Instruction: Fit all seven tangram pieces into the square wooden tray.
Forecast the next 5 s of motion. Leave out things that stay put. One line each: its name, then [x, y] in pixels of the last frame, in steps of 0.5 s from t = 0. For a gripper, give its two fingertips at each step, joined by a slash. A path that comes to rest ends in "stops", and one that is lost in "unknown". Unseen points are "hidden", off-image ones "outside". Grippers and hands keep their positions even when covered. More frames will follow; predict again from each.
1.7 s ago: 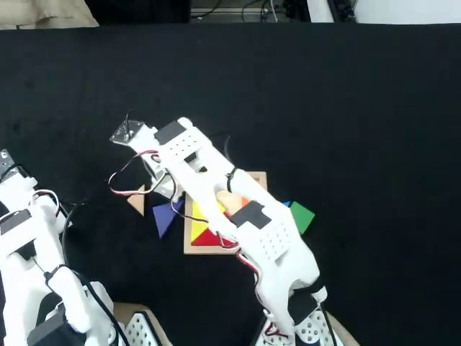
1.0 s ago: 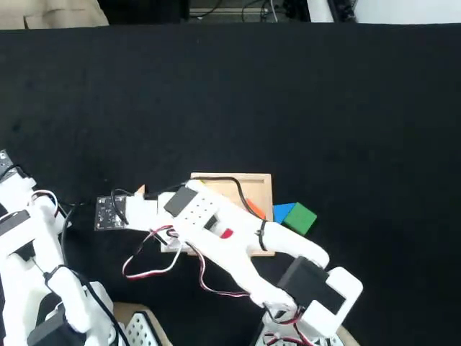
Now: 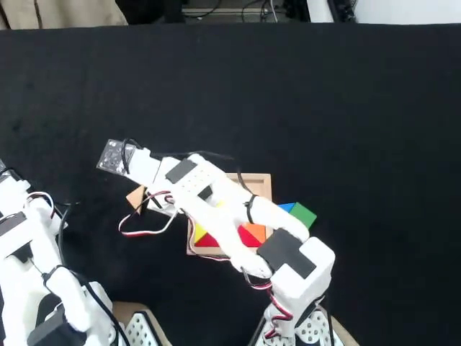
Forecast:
right gripper: [173, 203]/[179, 194] [170, 200]/[178, 189] [167, 199]/[176, 184] [164, 202]/[173, 182] [161, 202]/[171, 181] [163, 195]/[173, 176] [174, 185]/[186, 168] [177, 195]/[195, 180] [167, 201]/[186, 184] [165, 203]/[184, 184] [164, 206]/[182, 187]

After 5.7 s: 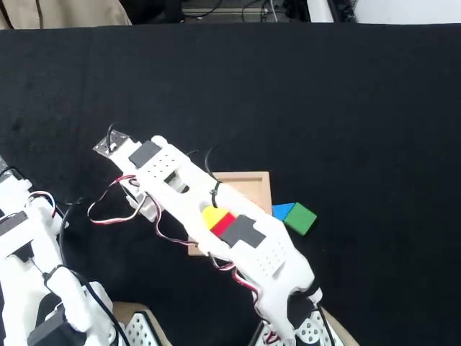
right gripper: [161, 210]/[179, 190] [161, 208]/[179, 189] [161, 206]/[179, 187] [163, 204]/[181, 186] [165, 203]/[182, 185] [165, 203]/[181, 186] [167, 201]/[182, 185] [174, 200]/[189, 184] [205, 199]/[220, 183] [236, 199]/[251, 182] [250, 198]/[265, 182]

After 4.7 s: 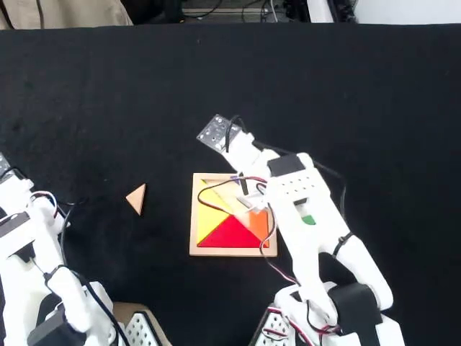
orange parallelogram: [259, 223] [259, 223] [259, 223] [259, 223] [259, 223] [258, 222] [253, 219] [248, 215] stops
right gripper: [249, 198]/[264, 182] [250, 198]/[266, 182] [252, 199]/[268, 182] [254, 199]/[270, 182] [253, 199]/[269, 182] [250, 201]/[267, 182] [243, 201]/[261, 182] [236, 202]/[255, 181] [244, 196]/[266, 176] [246, 198]/[268, 178] [233, 210]/[254, 189]

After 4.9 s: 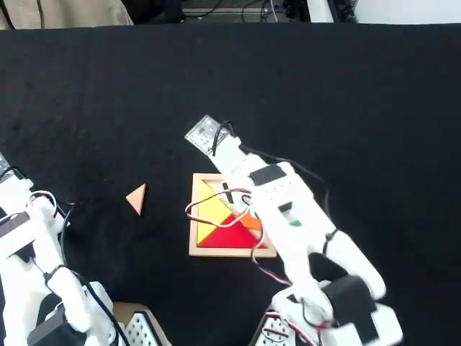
orange parallelogram: [247, 215] [247, 215] [247, 215] [248, 216] [254, 219] [259, 223] [259, 223] [255, 224] stops
left gripper: [50, 233]/[62, 227] [50, 233]/[62, 227] [50, 233]/[62, 227] [50, 233]/[62, 227] [50, 233]/[62, 227] [50, 233]/[62, 227] [50, 233]/[62, 227] [50, 233]/[62, 227] [53, 231]/[65, 226] [87, 212]/[110, 205] [121, 193]/[156, 184]
right gripper: [233, 210]/[255, 189] [231, 210]/[252, 188] [243, 204]/[265, 182] [230, 219]/[251, 196] [235, 214]/[256, 192] [240, 214]/[261, 192] [236, 214]/[257, 192] [225, 219]/[245, 197] [231, 213]/[251, 190] [250, 204]/[273, 186] [269, 196]/[295, 182]

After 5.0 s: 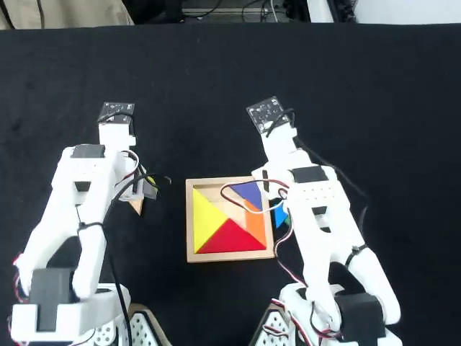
small tan triangle: [138, 199] [138, 199] [138, 199] [138, 199] [138, 199] [138, 199] [138, 199] [135, 200] [155, 193] [223, 196] [241, 216]
left gripper: [121, 193]/[156, 184] [121, 196]/[154, 187] [121, 197]/[151, 186] [120, 198]/[150, 187] [120, 199]/[149, 186] [120, 199]/[149, 186] [120, 199]/[149, 186] [121, 200]/[146, 187] [145, 191]/[169, 182] [212, 194]/[234, 187] [229, 214]/[251, 203]
right gripper: [269, 196]/[295, 182] [269, 196]/[295, 182] [269, 196]/[295, 182] [269, 196]/[295, 182] [273, 195]/[299, 182] [278, 192]/[304, 180] [279, 192]/[305, 180] [279, 192]/[305, 180] [284, 191]/[311, 180] [316, 185]/[344, 181] [324, 183]/[352, 181]

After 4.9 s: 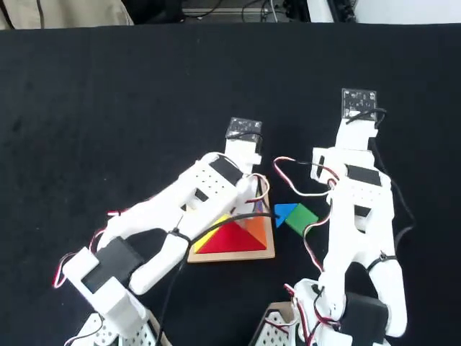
square wooden tray: [229, 219] [229, 219] [229, 219] [229, 219] [229, 219] [233, 219] [233, 219] [237, 223] [241, 228] [245, 231] [245, 231]
purple triangle: [250, 192] [250, 192] [250, 192] [250, 192] [250, 192] [256, 194] [256, 194] [261, 199] [267, 204] [272, 208] [272, 208]
small tan triangle: [241, 216] [241, 217] [238, 214] [238, 213] [238, 214] [242, 216] [242, 216] [246, 220] [250, 223] [253, 226] [253, 226]
orange parallelogram: [255, 224] [255, 224] [255, 224] [255, 224] [255, 224] [259, 225] [259, 225] [263, 230] [267, 235] [270, 239] [270, 239]
large yellow triangle: [206, 219] [206, 219] [206, 219] [206, 219] [206, 219] [209, 218] [209, 218] [214, 221] [219, 225] [223, 227] [223, 227]
large red triangle: [230, 240] [230, 240] [230, 240] [230, 240] [230, 240] [233, 241] [233, 241] [237, 245] [241, 249] [244, 253] [244, 253]
small blue triangle: [283, 212] [283, 212] [283, 212] [283, 212] [283, 212] [283, 212] [283, 212] [288, 211] [293, 210] [297, 210] [297, 210]
left gripper: [230, 213]/[251, 203] [228, 216]/[249, 203] [222, 208]/[246, 197] [222, 205]/[246, 194] [222, 204]/[246, 194] [230, 213]/[254, 203] [223, 204]/[246, 194] [222, 200]/[245, 191] [221, 196]/[244, 189] [223, 196]/[246, 190] [237, 214]/[261, 207]

